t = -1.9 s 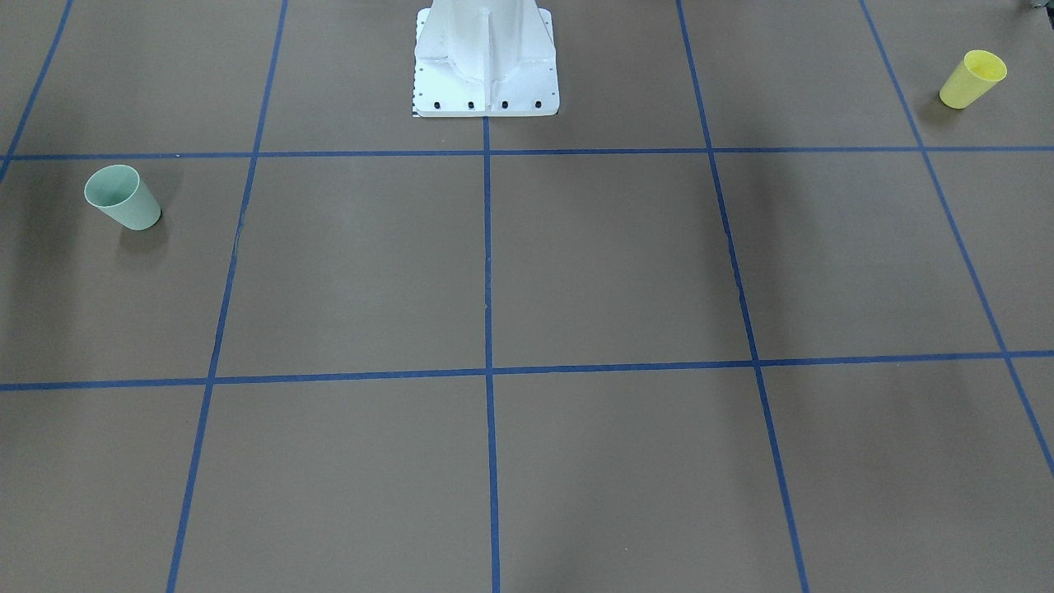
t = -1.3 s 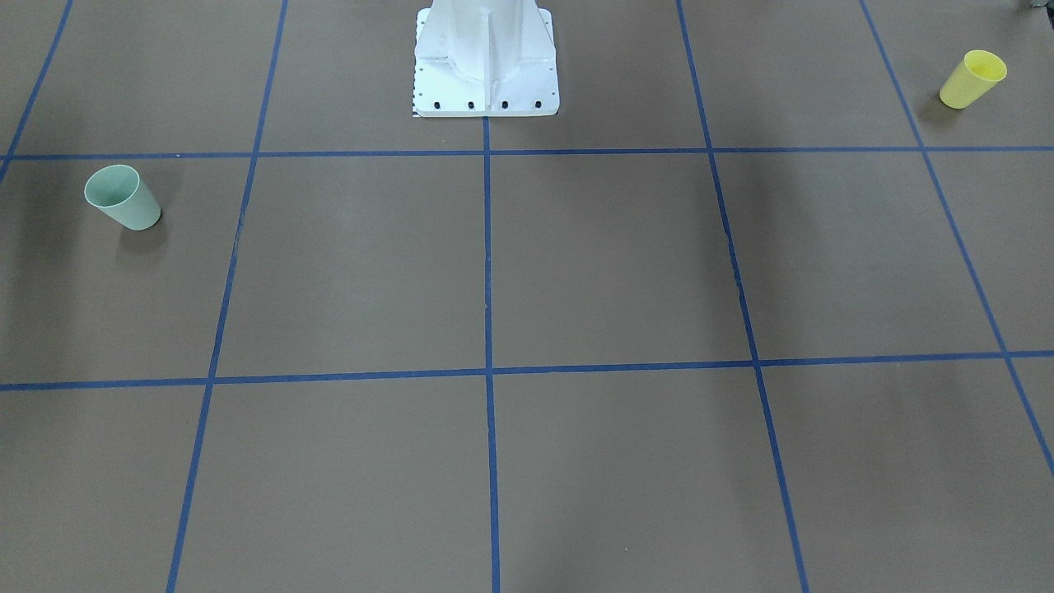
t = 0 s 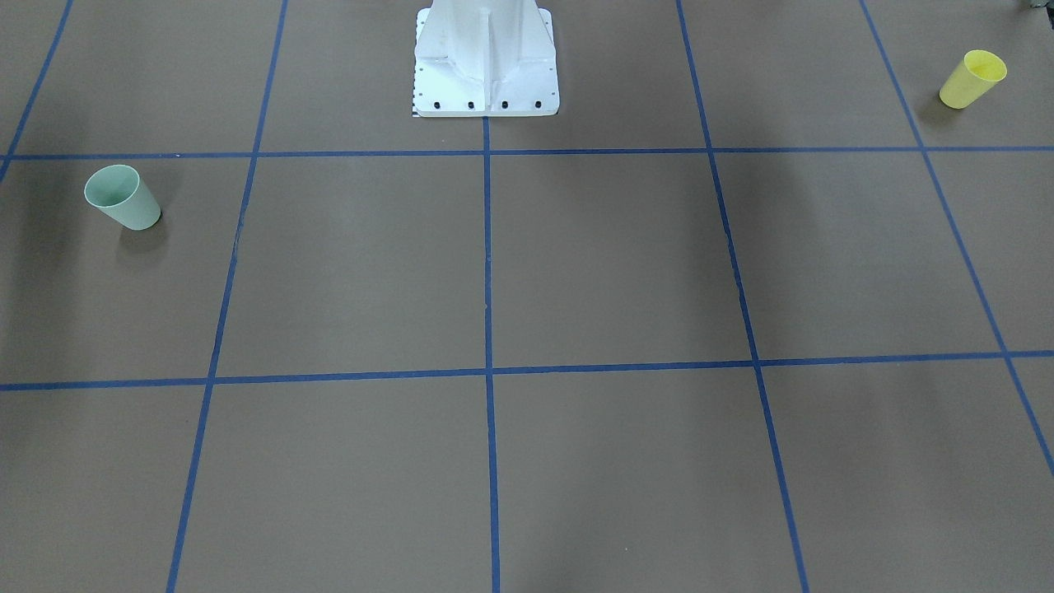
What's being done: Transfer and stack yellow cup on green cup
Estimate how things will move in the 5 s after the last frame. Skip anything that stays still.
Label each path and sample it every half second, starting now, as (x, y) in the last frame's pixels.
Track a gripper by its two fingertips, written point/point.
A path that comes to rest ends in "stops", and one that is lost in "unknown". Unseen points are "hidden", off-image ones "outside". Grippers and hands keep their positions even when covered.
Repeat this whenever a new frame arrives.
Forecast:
yellow cup: (972, 79) (972, 79) (972, 79) (972, 79) (972, 79) (972, 79) (972, 79) (972, 79) (972, 79) (991, 80) (1021, 80)
robot's left gripper: outside outside (1035, 209)/(1006, 253) (1012, 158)/(1006, 209) (996, 83)/(1011, 131) (961, 66)/(988, 105) (941, 64)/(969, 100) (952, 62)/(979, 97) (957, 62)/(984, 96) (965, 65)/(987, 93) (1009, 54)/(1028, 83)
robot's right gripper: outside outside outside outside outside outside stops

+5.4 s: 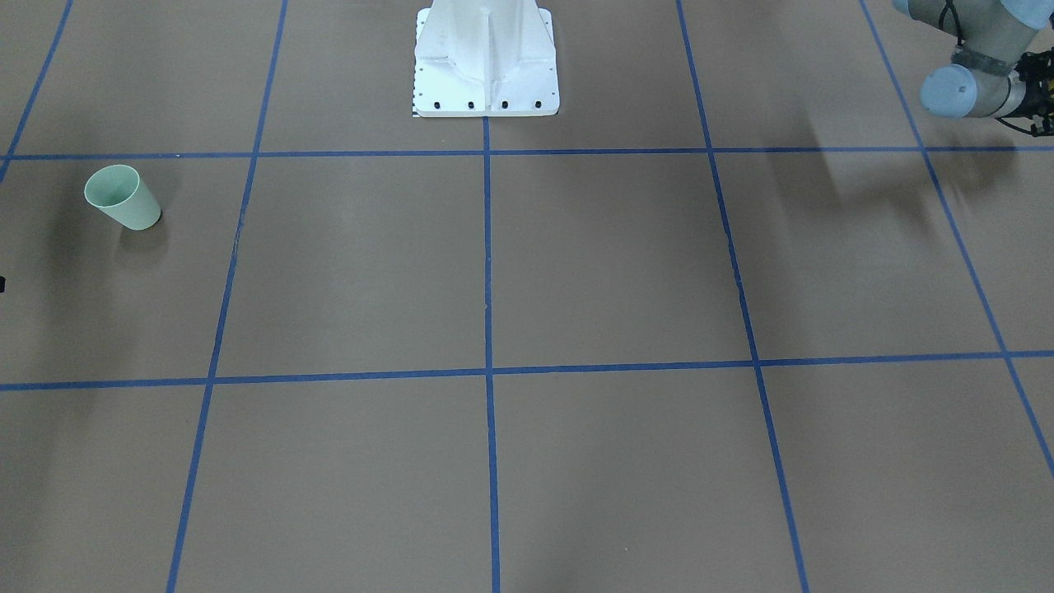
yellow cup: (1043, 81) (1006, 171) (969, 261) (928, 347) (781, 325) (633, 304) (519, 278) (463, 244) (429, 221) (421, 211) (419, 208)
robot's left gripper: outside outside outside (949, 349)/(910, 370) (766, 358)/(711, 362) (637, 327)/(581, 318) (519, 302)/(476, 280) (457, 268)/(426, 235) (441, 246)/(414, 212) (431, 236)/(406, 201) (428, 234)/(404, 199)
robot's right gripper: (2, 289)/outside (3, 290)/outside (3, 298)/outside (4, 303)/outside (10, 312)/outside (73, 329)/outside (233, 314)/(162, 334) (338, 287)/(271, 313) (369, 274)/(304, 302) (392, 252)/(331, 280) (407, 232)/(348, 259)

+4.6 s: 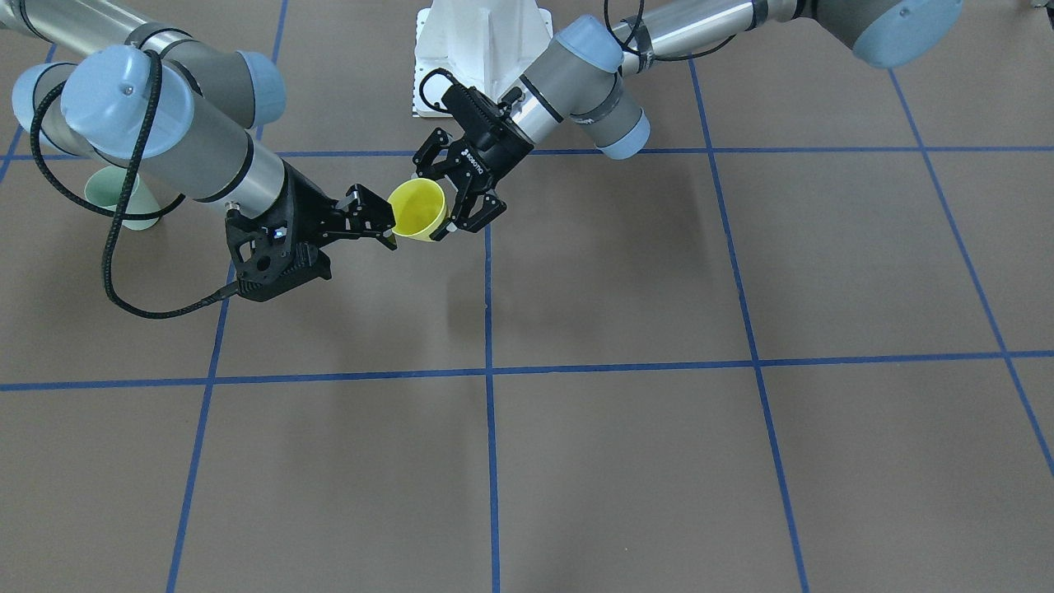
yellow cup: (420, 209) (419, 208) (417, 207) (416, 205) (413, 203) (413, 199) (413, 195) (365, 201) (276, 217) (188, 225) (107, 184)
robot's left gripper: (430, 235)/(405, 201) (428, 234)/(403, 199) (427, 232)/(403, 197) (427, 232)/(402, 197) (425, 231)/(400, 195) (425, 231)/(400, 195) (423, 228)/(397, 190) (429, 226)/(395, 177) (432, 225)/(398, 177) (494, 302)/(445, 263) (636, 412)/(571, 390)
robot's right gripper: (396, 248)/(335, 276) (407, 230)/(349, 257) (417, 217)/(362, 245) (414, 210)/(365, 235) (415, 207)/(373, 229) (406, 209)/(393, 216) (405, 202)/(396, 207) (373, 196)/(370, 198) (295, 215)/(292, 216) (160, 221)/(157, 221) (81, 173)/(77, 173)

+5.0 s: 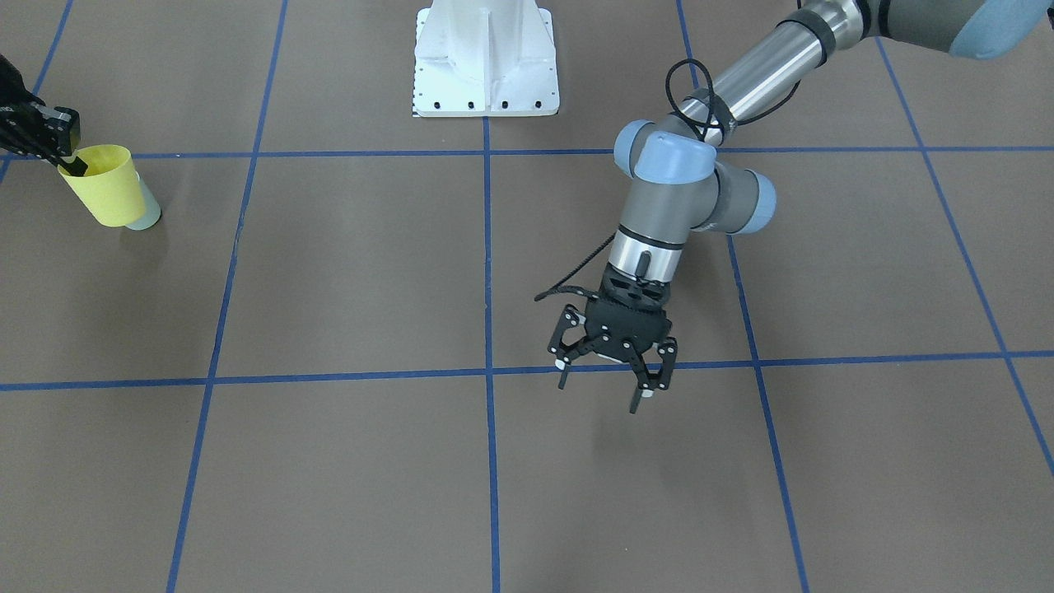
yellow cup: (107, 184) (101, 172) (96, 162) (98, 164) (100, 166) (98, 165) (106, 177) (113, 188) stops
robot's left gripper: (628, 408)/(563, 386) (763, 435)/(692, 428) (805, 415)/(736, 416) (809, 413)/(740, 414) (808, 413)/(739, 414) (804, 413)/(735, 414) (804, 413)/(734, 414) (884, 396)/(812, 392) outside/(1016, 305) outside outside
robot's right gripper: (83, 175)/(80, 175) (58, 154)/(54, 154) (72, 156)/(68, 156) (75, 162)/(72, 162) (77, 157)/(74, 157) (76, 156)/(72, 156) (89, 159)/(66, 160) (78, 185)/(20, 186) (5, 254)/outside outside outside

